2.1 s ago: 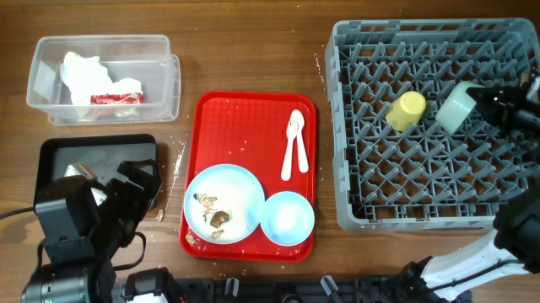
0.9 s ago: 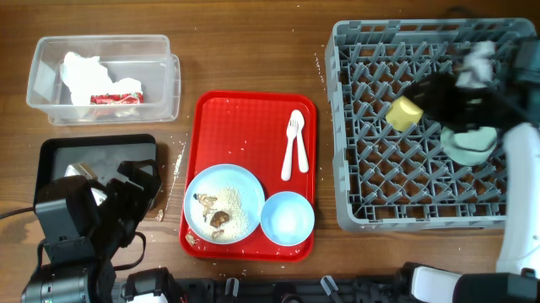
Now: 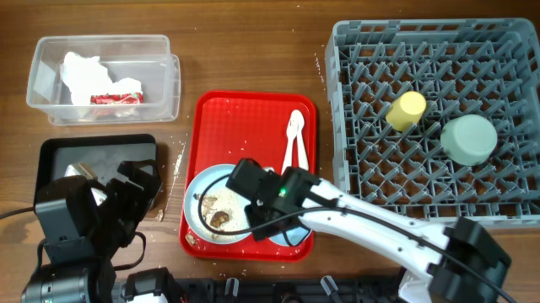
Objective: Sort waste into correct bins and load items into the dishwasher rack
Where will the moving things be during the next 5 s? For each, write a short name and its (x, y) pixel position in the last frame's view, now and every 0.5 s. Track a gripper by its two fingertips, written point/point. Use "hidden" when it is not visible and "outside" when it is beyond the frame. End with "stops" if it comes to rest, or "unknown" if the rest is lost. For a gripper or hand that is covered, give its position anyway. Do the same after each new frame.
small light blue bowl: (287, 219) (288, 225) (297, 223) (331, 176) (376, 132) (372, 129) (375, 128) (377, 131) (378, 132) (383, 129) (398, 137)
robot's right gripper: (256, 230)/(275, 224) (265, 244)/(273, 240) (274, 236)/(275, 236) (317, 165)/(318, 165) (369, 126)/(369, 126) (368, 124)/(368, 125) (374, 121)/(374, 121) (376, 126)/(376, 126) (375, 128)/(375, 128) (379, 130)/(379, 130) (400, 146)/(408, 151)

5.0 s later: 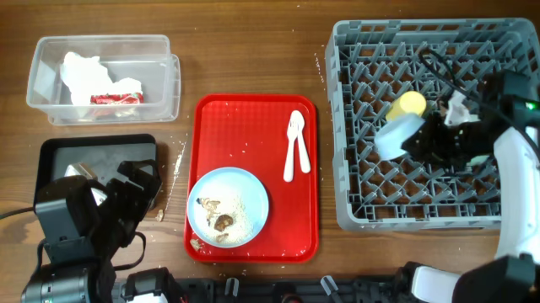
small light blue bowl: (399, 137) (402, 162) stops
white plastic fork: (291, 151) (291, 151) (291, 151) (291, 151) (291, 151) (288, 151) (291, 146) (361, 76) (364, 72) (381, 77) (372, 90)
robot's right gripper: (404, 147)/(413, 153) (417, 139)/(429, 146) (285, 151)/(316, 147) (272, 146)/(293, 145) (280, 145)/(296, 145) (284, 147)/(290, 148) (290, 142)/(292, 142) (361, 70)/(363, 70) (364, 69)/(366, 69) (384, 64)/(386, 64) (361, 81)/(373, 82)

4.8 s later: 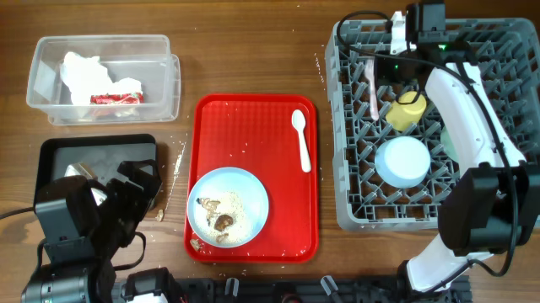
white plastic spoon: (301, 141) (301, 141) (301, 141) (331, 116) (369, 84) (373, 86) (368, 95) (369, 98) stops
robot's left gripper: (135, 201)/(154, 163) (135, 201)/(154, 163) (135, 201)/(154, 163) (135, 201)/(154, 163) (135, 201)/(154, 163) (135, 201)/(154, 163) (135, 201)/(154, 163) (135, 201)/(154, 163) (135, 201)/(154, 163) (142, 219)/(162, 179) (175, 163)/(204, 145)
robot's right gripper: (377, 71)/(390, 71) (313, 103)/(324, 103) (293, 133)/(307, 133) (300, 136)/(302, 136) (377, 60)/(379, 60) (371, 79)/(375, 79) (364, 79)/(390, 81) (373, 62)/(421, 66) stops

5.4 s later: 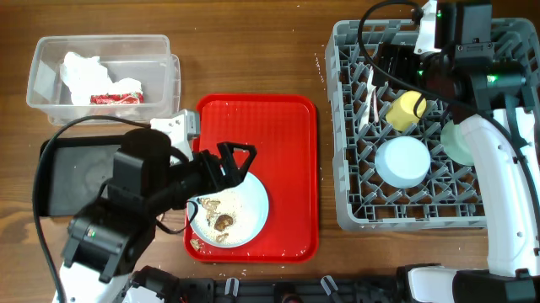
light blue plate: (228, 207) (228, 207) (228, 207) (228, 207) (228, 207) (228, 207) (219, 207) (205, 193) (157, 160) (121, 142) (108, 139)
rice and food scraps: (225, 216) (225, 216) (225, 216) (225, 216) (225, 216) (225, 216) (215, 216) (202, 207) hidden (111, 155) (111, 164)
robot's left gripper: (219, 158)/(254, 150) (214, 167)/(258, 160) (250, 196)/(281, 182) (255, 189)/(271, 178) (257, 187)/(261, 185) (259, 187)/(259, 187) (253, 186)/(253, 186) (241, 176)/(241, 176) (201, 145)/(201, 145) (138, 112)/(138, 112) (112, 101)/(112, 101)

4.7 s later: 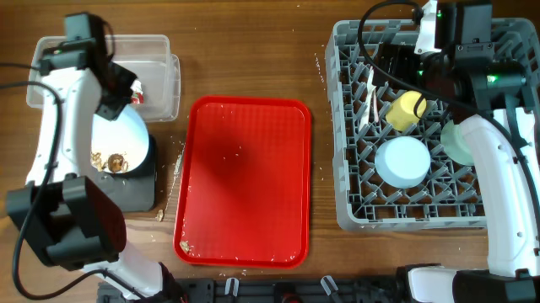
light blue plate: (111, 138) (106, 140) (96, 141) (91, 141) (105, 140) (143, 143) (181, 145) (205, 151) (219, 159) (233, 167) (233, 167)
rice and food scraps: (111, 155) (111, 171) (112, 184) stops
robot's left gripper: (124, 102)/(124, 102) (99, 103)/(99, 103) (78, 108)/(78, 108) (69, 108)/(69, 108) (69, 111)/(69, 111) (85, 123)/(85, 123) (144, 121)/(144, 121) (249, 138)/(249, 138) (262, 156)/(269, 154) (190, 147)/(212, 136) (109, 166)/(144, 130)
robot's right gripper: (374, 62)/(423, 65) (374, 61)/(423, 65) (374, 61)/(423, 65) (374, 62)/(423, 65) (374, 62)/(423, 65) (374, 61)/(423, 65) (374, 61)/(423, 65) (374, 62)/(423, 65) (374, 62)/(423, 65) (356, 55)/(395, 71) (255, 143)/(279, 139)

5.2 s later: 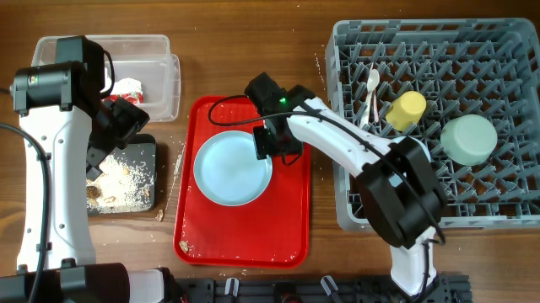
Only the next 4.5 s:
light blue plate: (233, 167) (247, 152) (323, 87) (366, 51) (363, 52) stops
robot's right gripper: (261, 155)/(280, 152) (271, 160)/(271, 160) (377, 74)/(377, 74) (412, 62)/(413, 62) (383, 68)/(389, 70) (379, 102)/(404, 108) (358, 164)/(407, 177) (342, 146)/(391, 150) (361, 149)/(398, 147) (374, 157)/(414, 152)

